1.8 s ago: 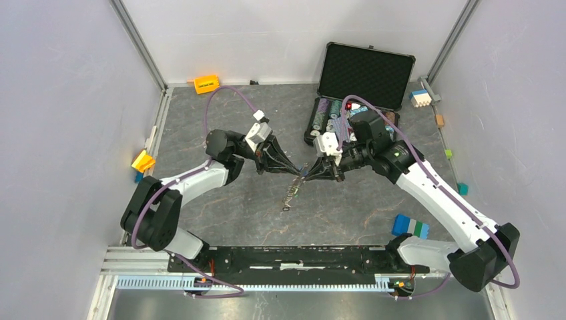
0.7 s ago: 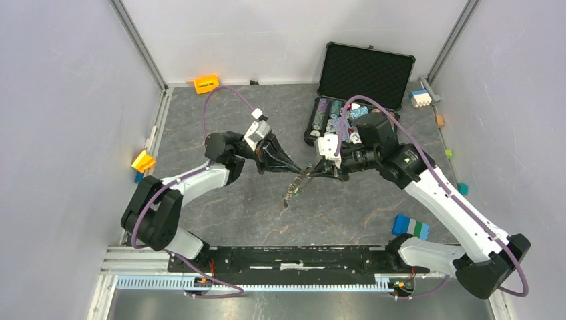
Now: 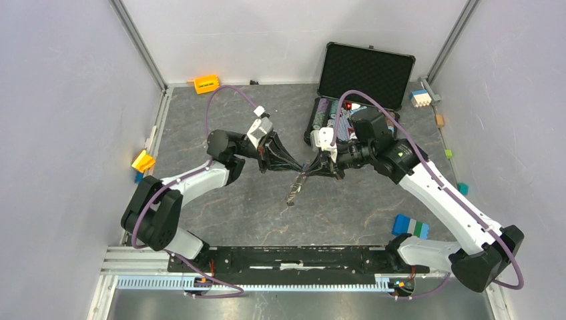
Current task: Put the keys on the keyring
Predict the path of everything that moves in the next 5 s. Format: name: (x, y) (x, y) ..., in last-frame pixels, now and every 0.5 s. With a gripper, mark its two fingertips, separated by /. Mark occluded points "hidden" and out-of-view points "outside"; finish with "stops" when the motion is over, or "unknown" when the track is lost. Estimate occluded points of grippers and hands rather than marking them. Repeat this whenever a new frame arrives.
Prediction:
small silver key: (305, 173) (305, 171) (305, 169) (305, 167) (306, 164) (312, 169) (319, 185) (327, 200) (332, 209) stops
robot's left gripper: (302, 168)/(302, 168) (302, 166)/(302, 166) (302, 165)/(302, 165) (301, 165)/(301, 165) (301, 166)/(301, 166) (300, 165)/(300, 165) (296, 158)/(296, 158) (292, 161)/(292, 161) (292, 162)/(292, 162) (295, 159)/(295, 159) (298, 163)/(298, 163)
robot's right gripper: (305, 173)/(305, 173) (305, 168)/(305, 168) (306, 166)/(306, 166) (307, 165)/(307, 165) (305, 163)/(305, 163) (322, 159)/(322, 159) (336, 192)/(336, 192) (335, 201)/(335, 200) (335, 197)/(337, 189) (313, 171)/(313, 159) (301, 167)/(301, 156)

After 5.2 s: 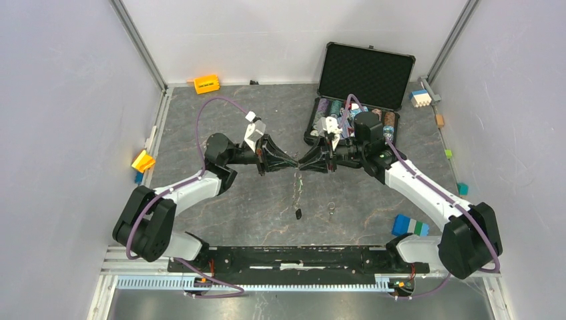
robot's left gripper: (298, 164)/(298, 164) (298, 164)/(298, 164) (300, 162)/(300, 163) (297, 169)/(297, 172) (297, 168)/(297, 172) (300, 171)/(300, 173) stops
robot's right gripper: (299, 167)/(299, 162) (298, 166)/(298, 166) (299, 166)/(299, 166) (301, 170)/(301, 170) (301, 170)/(301, 170) (300, 174)/(300, 174) stops

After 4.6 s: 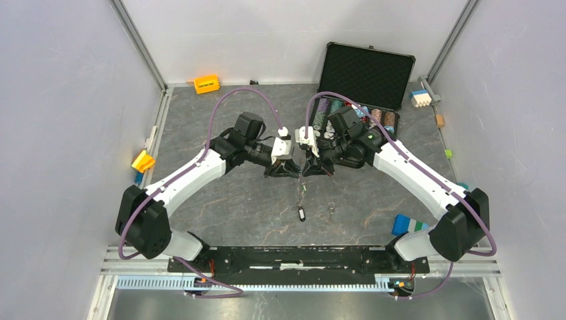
keyring with chain of keys and tags: (302, 195) (301, 195) (301, 194) (299, 192) (304, 188) (299, 184) (296, 183) stops
robot's right gripper: (302, 174)/(302, 174) (302, 175)/(302, 175) (301, 176)/(301, 176) (308, 176)/(308, 166) (319, 179)/(318, 168) (327, 192)/(328, 179) (335, 204)/(336, 191) (333, 206)/(334, 194) (332, 207)/(333, 198) stops

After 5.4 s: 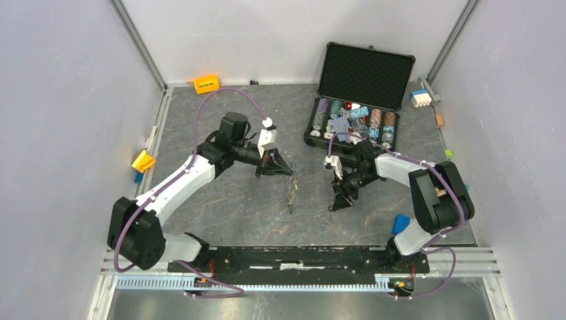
keyring with chain of keys and tags: (293, 185) (293, 185) (293, 185) (293, 185) (293, 185) (293, 185) (293, 185) (297, 183) (302, 180) (303, 178) (303, 175)
small silver key: (331, 210) (330, 212) (330, 213) (330, 214) (330, 215) (329, 211) (328, 206) (322, 187) (314, 163) (310, 161) (307, 159)
robot's left gripper: (292, 174)/(292, 174) (292, 174)/(292, 174) (292, 174)/(292, 174) (292, 174)/(292, 174) (292, 174)/(292, 174) (292, 174)/(292, 174) (292, 174)/(292, 174) (294, 175)/(294, 175) (301, 167)/(301, 167) (302, 160)/(302, 160) (302, 160)/(302, 160)
robot's right gripper: (332, 209)/(334, 201) (331, 210)/(332, 203) (329, 209)/(330, 205) (328, 210)/(329, 206) (326, 211)/(327, 208) (326, 209)/(327, 208) (326, 205)/(326, 205) (321, 185)/(321, 185) (315, 160)/(315, 160) (310, 161)/(310, 161) (306, 158)/(306, 158)

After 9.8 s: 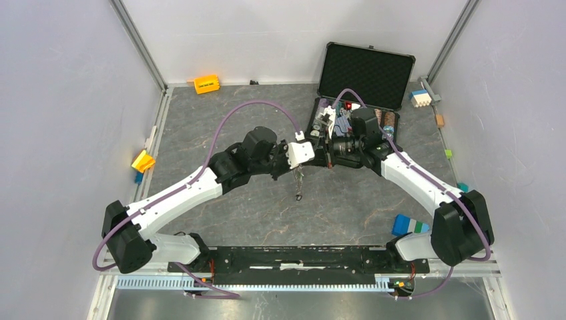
keyring with chain of keys and tags: (299, 179) (299, 181) (298, 184) (298, 189) (299, 194) (298, 197) (297, 197) (296, 198) (296, 194) (302, 193) (304, 191)
small silver key: hidden hidden (302, 173) (302, 178) (302, 183) (301, 188) (301, 191) (301, 190) (302, 187) (306, 184) (306, 180)
robot's left gripper: (297, 163)/(297, 163) (297, 166)/(297, 166) (298, 170)/(298, 170) (298, 174)/(298, 174) (299, 181)/(299, 181) (299, 184)/(299, 184) (302, 187)/(302, 187) (301, 187)/(301, 187) (302, 182)/(302, 182) (304, 179)/(304, 179) (304, 177)/(304, 177)
robot's right gripper: (302, 161)/(302, 161) (302, 164)/(302, 164) (302, 169)/(302, 169) (302, 173)/(302, 173) (302, 180)/(302, 180) (303, 184)/(303, 184) (302, 188)/(302, 188) (302, 189)/(302, 189) (303, 186)/(302, 182) (309, 181)/(307, 172) (309, 179)/(307, 170)

